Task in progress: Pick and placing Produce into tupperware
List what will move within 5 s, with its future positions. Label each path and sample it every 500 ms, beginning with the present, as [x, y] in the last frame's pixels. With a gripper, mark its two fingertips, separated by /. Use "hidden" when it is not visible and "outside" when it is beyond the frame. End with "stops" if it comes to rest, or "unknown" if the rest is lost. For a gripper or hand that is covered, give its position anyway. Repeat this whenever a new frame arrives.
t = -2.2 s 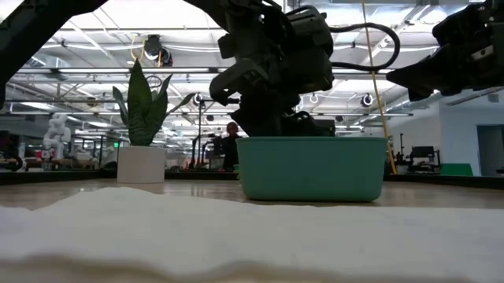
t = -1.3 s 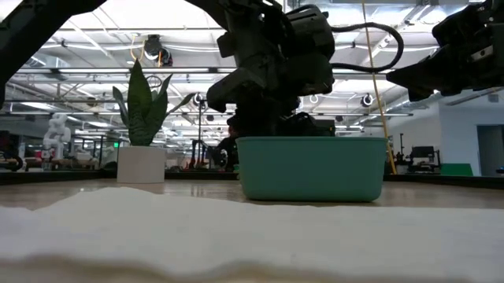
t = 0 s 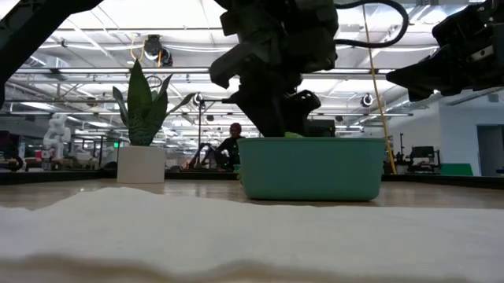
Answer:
teal plastic container: [311, 169] [311, 169] [311, 169] [307, 169] [290, 168] stops
robot's left gripper: [303, 156]/[281, 152] [303, 155]/[281, 150] [299, 180]/[276, 178] [297, 182]/[274, 180] [298, 189]/[269, 187] [302, 187]/[273, 189] [307, 173]/[278, 174] [292, 130]/[276, 130] [281, 136]/[280, 135] [280, 155]/[279, 155] [272, 158]/[272, 158]

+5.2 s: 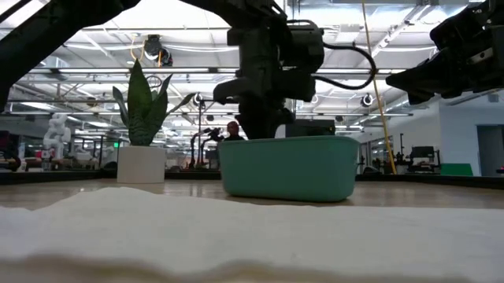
robot's left gripper: [266, 164]/[266, 164] [259, 173]/[258, 173] [258, 173]/[258, 173] [258, 173]/[258, 173] [263, 173]/[262, 173] [276, 160]/[276, 160] [274, 64]/[274, 64] outside outside [172, 17]/[172, 17] [154, 42]/[154, 41]

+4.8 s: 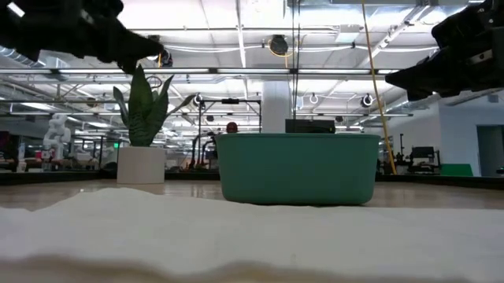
robot's left gripper: [163, 46]/[163, 46] [146, 41]/[146, 41] [144, 63]/[144, 63] [146, 66]/[144, 66] [148, 70]/[147, 70] [148, 69]/[147, 69] [148, 70]/[147, 69] [148, 71]/[147, 70] [147, 75]/[146, 75] stops
robot's right gripper: [389, 86]/[389, 86] [388, 82]/[388, 82] [388, 82]/[388, 82] [380, 79]/[380, 79] [354, 70]/[354, 70] [301, 64]/[301, 64] [292, 93]/[292, 93] [304, 113]/[304, 113] [301, 118]/[291, 116] [307, 145]/[279, 135] [316, 159]/[286, 149]

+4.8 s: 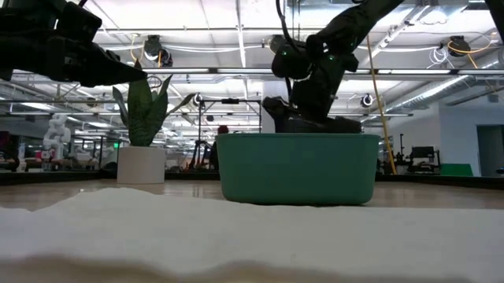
robot's right gripper: [316, 158]/[286, 148] [315, 161]/[285, 151] [309, 170]/[279, 159] [306, 173]/[277, 162] [314, 175]/[286, 166] [319, 176]/[291, 168] [317, 175]/[290, 167] [311, 174]/[282, 164] [309, 174]/[282, 164] [301, 171]/[284, 164] [305, 169]/[288, 164]

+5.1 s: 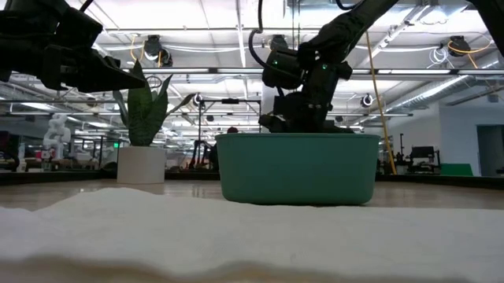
yellow lemon: hidden hidden [305, 35] [332, 22] [340, 29] [333, 40] [322, 53] [322, 87] [318, 109] [300, 95] [304, 119]
robot's right gripper: [304, 166]/[287, 161] [296, 122]/[282, 119] [310, 31]/[299, 36] [336, 11]/[324, 22] [343, 17]/[330, 32] [329, 19]/[316, 38] [324, 39]/[309, 58] [324, 81]/[308, 93] [329, 103]/[306, 110] [305, 84]/[284, 91] [325, 109]/[298, 114]

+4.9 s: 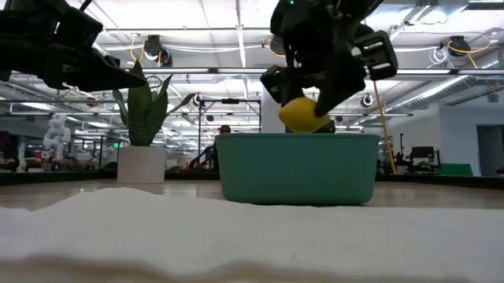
teal plastic container: [298, 169] [298, 169] [298, 169] [298, 169] [300, 161] [302, 166] [307, 169] [313, 169] [308, 169] stops
yellow lemon: [303, 116] [307, 135] [309, 142] hidden hidden hidden hidden hidden hidden hidden hidden
robot's right gripper: [321, 109]/[295, 114] [325, 130]/[297, 135] [326, 135]/[298, 140] [329, 152]/[302, 158] [333, 164]/[306, 170] [338, 169]/[309, 173] [339, 171]/[306, 174] [337, 175]/[304, 176] [319, 146]/[290, 144] [303, 137]/[294, 136] [309, 152]/[309, 152]

